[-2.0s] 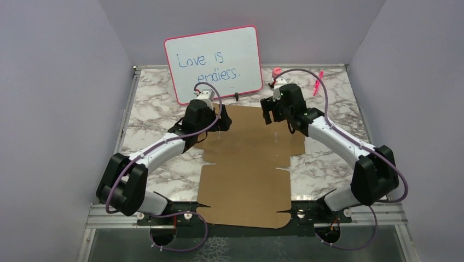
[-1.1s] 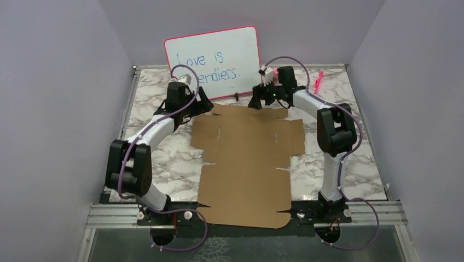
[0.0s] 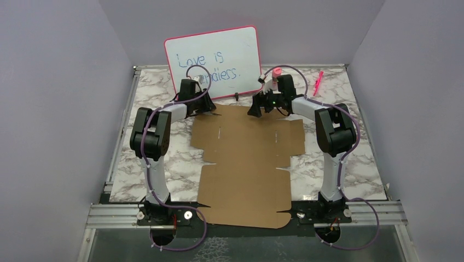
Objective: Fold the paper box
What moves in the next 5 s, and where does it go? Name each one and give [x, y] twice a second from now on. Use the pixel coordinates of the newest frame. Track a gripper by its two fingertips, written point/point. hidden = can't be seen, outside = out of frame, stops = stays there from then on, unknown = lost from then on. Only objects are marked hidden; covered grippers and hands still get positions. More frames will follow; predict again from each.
brown cardboard box: [246, 164] [247, 166] [247, 166] [247, 164] [244, 166] [245, 167] [245, 161] [246, 148] [244, 150] [244, 154] [248, 151]
robot's left gripper: [211, 108]/[215, 107] [214, 107]/[215, 107] [215, 104]/[215, 104] [216, 102]/[216, 102] [217, 102]/[217, 102] [215, 102]/[217, 102] [204, 93]/[212, 93] [198, 93]/[208, 92] [198, 94]/[208, 93] [203, 99]/[211, 98] [210, 103]/[214, 103]
robot's right gripper: [248, 113]/[258, 106] [248, 111]/[256, 103] [245, 108]/[252, 99] [246, 110]/[249, 104] [248, 109]/[248, 107] [249, 112]/[249, 111] [249, 108]/[249, 108] [247, 96]/[247, 96] [246, 104]/[246, 104] stops

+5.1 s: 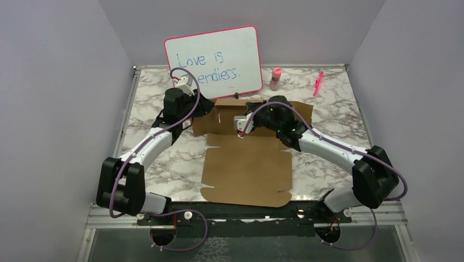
robot's left gripper: [212, 104]/[215, 103] [214, 115]/[218, 115] [207, 123]/[211, 122] [203, 134]/[209, 132] [209, 140]/[215, 139] [218, 135]/[224, 135] [211, 127]/[219, 127] [187, 109]/[199, 106] [178, 100]/[192, 103] [189, 102]/[195, 105] [195, 105]/[195, 105]
robot's right gripper: [245, 104]/[245, 104] [246, 112]/[246, 112] stops

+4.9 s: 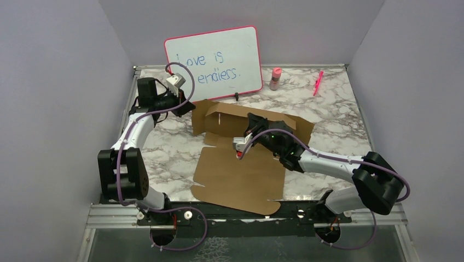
brown cardboard box: [244, 154] [246, 152] [247, 149] [249, 147] stops
robot's left gripper: [195, 105]/[195, 105] [197, 101]/[197, 101] [208, 107]/[208, 107] [215, 115]/[215, 115] [216, 120]/[217, 120] [212, 120]/[221, 124] [195, 96]/[210, 100] [194, 104]/[210, 110] [199, 102]/[214, 111] [181, 94]/[198, 99] [189, 106]/[204, 112]
robot's right gripper: [247, 114]/[247, 114] [245, 104]/[245, 103] [245, 102]/[245, 102] [247, 108]/[247, 108] stops

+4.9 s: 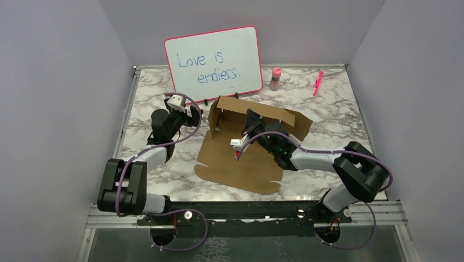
robot's left gripper: [186, 104]/[202, 109] [196, 112]/[210, 119] [207, 111]/[219, 120] [210, 110]/[221, 117] [212, 111]/[223, 119] [215, 111]/[225, 117] [218, 109]/[225, 111] [216, 109]/[222, 109] [212, 110]/[219, 109] [206, 111]/[217, 107] [206, 112]/[215, 108]

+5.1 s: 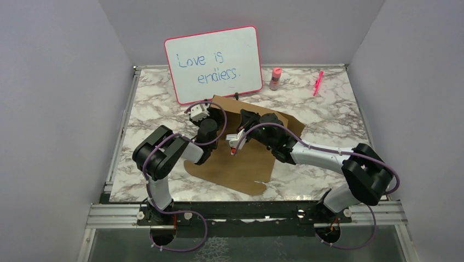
robot's left gripper: [205, 113]/[215, 108] [201, 118]/[214, 112] [197, 122]/[214, 118] [199, 119]/[217, 117] [203, 112]/[216, 110] [205, 109]/[215, 107] [204, 110]/[214, 107] [198, 115]/[213, 110] [190, 121]/[207, 117] [170, 122]/[187, 114] [185, 102]/[201, 96]
robot's right gripper: [240, 112]/[240, 112] [239, 113]/[239, 113] [239, 113]/[239, 113] [239, 113]/[239, 113] [239, 113]/[239, 113] [239, 113]/[239, 113] [239, 113]/[239, 113] [238, 114]/[238, 114] [238, 114]/[238, 114] [237, 116]/[237, 111] [239, 123]/[243, 106]

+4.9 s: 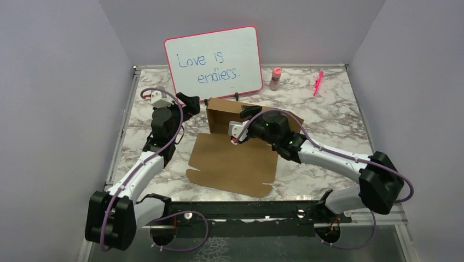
brown cardboard box: [240, 148] [238, 148] [236, 148] [234, 148] [233, 147] [227, 146] stops
robot's left gripper: [181, 104]/[197, 96] [194, 102]/[210, 97] [200, 106]/[215, 102] [202, 106]/[215, 102] [200, 113]/[212, 109] [186, 124]/[201, 119] [191, 97]/[210, 97] [217, 94]/[235, 100] [220, 99]/[237, 106] stops
robot's right gripper: [239, 122]/[241, 107] [245, 116]/[264, 100] [260, 112]/[281, 111] [262, 115]/[276, 119] [254, 113]/[263, 116] [246, 113]/[254, 114] [246, 112]/[255, 113] [260, 117]/[270, 118] [261, 129]/[270, 131] [257, 129]/[267, 131] [248, 125]/[254, 125]

